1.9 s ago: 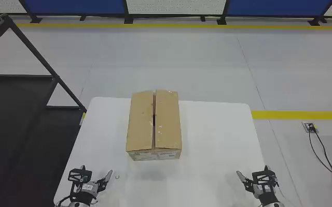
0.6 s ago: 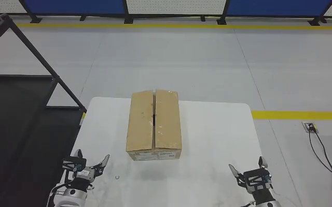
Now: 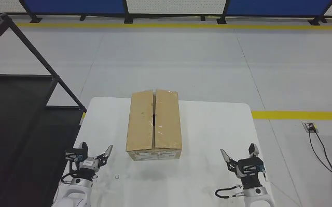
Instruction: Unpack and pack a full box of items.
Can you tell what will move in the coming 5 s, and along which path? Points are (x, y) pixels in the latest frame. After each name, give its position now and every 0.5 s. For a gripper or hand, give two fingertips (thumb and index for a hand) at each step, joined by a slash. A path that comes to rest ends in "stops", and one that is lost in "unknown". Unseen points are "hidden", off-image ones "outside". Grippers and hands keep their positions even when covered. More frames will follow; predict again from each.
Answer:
brown cardboard box: (154, 127) (154, 127) (156, 127) (157, 127) (158, 126) (160, 126) (161, 125) (163, 124) (164, 123) stops
strip of clear packing tape: (154, 91) (154, 91) (154, 91) (153, 91) (152, 91) (152, 91) (150, 91) (149, 91) stops
robot's left gripper: (82, 144)/(113, 147) (82, 143)/(114, 146) (100, 139)/(128, 143) (109, 139)/(136, 146) (108, 141)/(135, 149) (116, 141)/(142, 152) (120, 142)/(146, 154) (130, 141)/(155, 157) (142, 140)/(166, 159) (125, 134)/(151, 148) (88, 131)/(117, 137)
robot's right gripper: (219, 151)/(254, 145) (219, 149)/(253, 144) (216, 154)/(250, 148) (217, 154)/(252, 149) (215, 154)/(250, 146) (189, 161)/(219, 144) (184, 158)/(211, 142) (185, 156)/(214, 140) (189, 150)/(218, 135) (191, 148)/(219, 134) (187, 139)/(211, 124)

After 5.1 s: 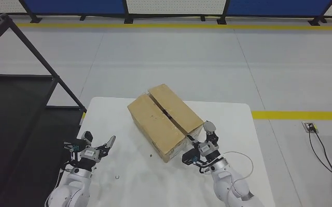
brown cardboard box: (165, 122) (165, 122) (165, 122) (167, 126) (168, 130) (170, 135) (171, 135) (171, 136) (172, 136) (172, 136) (173, 133)
strip of clear packing tape: (147, 92) (147, 92) (147, 92) (148, 95) (150, 98) (151, 100) stops
robot's right gripper: (186, 137)/(208, 121) (186, 128)/(196, 119) (185, 123)/(186, 123) (187, 127)/(187, 127) (191, 134)/(191, 133) (192, 140)/(193, 140) (193, 146)/(198, 140) (177, 183)/(198, 158) (158, 184)/(167, 164) (158, 179)/(166, 162) (168, 173)/(179, 158)

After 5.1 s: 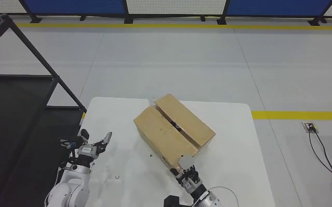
brown cardboard box: (174, 132) (175, 130) (176, 128) (176, 128) (176, 128) (178, 129) (180, 130) (182, 131) (184, 132) (185, 133) (188, 133)
strip of clear packing tape: (151, 102) (150, 102) (149, 103) (149, 103) (149, 103) (150, 103) (149, 105) (149, 107) stops
robot's left gripper: (82, 131)/(112, 134) (86, 129)/(116, 133) (94, 128)/(123, 133) (95, 126)/(123, 131) (111, 116)/(137, 122) (122, 117)/(146, 126) (125, 123)/(149, 135) (127, 128)/(151, 143) (127, 131)/(151, 147) (128, 128)/(152, 140) (135, 131)/(159, 147)
robot's right gripper: (171, 171)/(183, 157) (183, 164)/(199, 150) (193, 158)/(214, 145) (192, 160)/(222, 144) (210, 155)/(246, 143) (215, 147)/(252, 139) (214, 144)/(252, 134) (224, 142)/(265, 136) (222, 144)/(263, 137) (223, 146)/(264, 141) (223, 146)/(264, 141)

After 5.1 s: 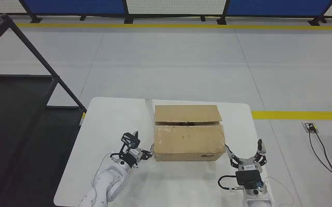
strip of clear packing tape: (150, 109) (150, 109) (150, 109) (150, 109) (145, 109) (142, 112) (137, 117) (131, 121) (129, 125) (127, 128) (121, 131)
robot's left gripper: (135, 132)/(158, 147) (119, 117)/(145, 128) (120, 114)/(145, 126) (132, 107)/(155, 122) (126, 102)/(152, 113) (111, 103)/(140, 107) (91, 108)/(123, 105) (78, 122)/(110, 115) (71, 133)/(103, 124) (70, 136)/(102, 126) (58, 144)/(89, 132)
robot's right gripper: (223, 146)/(263, 140) (228, 150)/(271, 146) (233, 154)/(278, 152) (240, 160)/(287, 162) (242, 161)/(289, 163) (237, 156)/(283, 155) (234, 152)/(279, 149) (230, 149)/(273, 144) (225, 147)/(268, 140) (225, 148)/(268, 141) (222, 147)/(264, 138)

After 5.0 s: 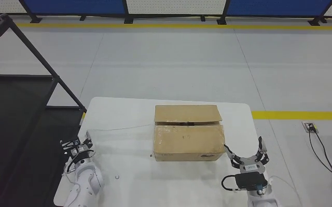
robot's left gripper: (58, 144)/(89, 132) (42, 154)/(73, 136) (35, 149)/(70, 130) (44, 145)/(77, 130) (59, 133)/(89, 125) (75, 129)/(104, 130) (86, 126)/(108, 127) (108, 131)/(110, 129) (108, 136)/(107, 131) (110, 136)/(110, 129) (115, 134)/(114, 127)
robot's right gripper: (222, 147)/(264, 138) (218, 145)/(259, 135) (215, 147)/(255, 134) (215, 150)/(254, 135) (220, 144)/(245, 123) (232, 132)/(253, 117) (227, 131)/(244, 118) (228, 129)/(233, 122) (223, 129)/(224, 125) (224, 132)/(221, 125) (230, 149)/(222, 135)

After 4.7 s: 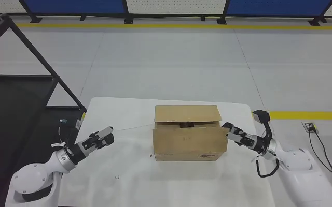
brown cardboard box: (189, 134) (187, 135) (187, 135) (187, 135) (187, 139) (187, 141) (187, 143) stops
hand on the left: outside outside outside outside outside outside outside outside (27, 1)/(9, 5) (17, 18)/(4, 16) (10, 31)/(1, 24)
hand on the right: outside outside outside outside outside outside (95, 9)/(98, 9) (110, 11)/(113, 11) (130, 17)/(132, 17) (140, 30)/(143, 30) (151, 42)/(154, 41)
robot's left gripper: (111, 135)/(111, 128) (117, 134)/(116, 127) (123, 135)/(125, 131) (120, 135)/(121, 130) (134, 146)/(138, 145) (140, 151)/(144, 149) (153, 163)/(160, 161) (156, 164)/(163, 162) stops
robot's right gripper: (228, 136)/(222, 127) (230, 160)/(221, 140) (234, 167)/(226, 145) (234, 168)/(225, 145) (229, 187)/(219, 161) (227, 188)/(217, 165) (223, 188)/(214, 167) (229, 178)/(217, 159) (227, 151)/(217, 146) (228, 148)/(218, 144) (227, 147)/(217, 144)

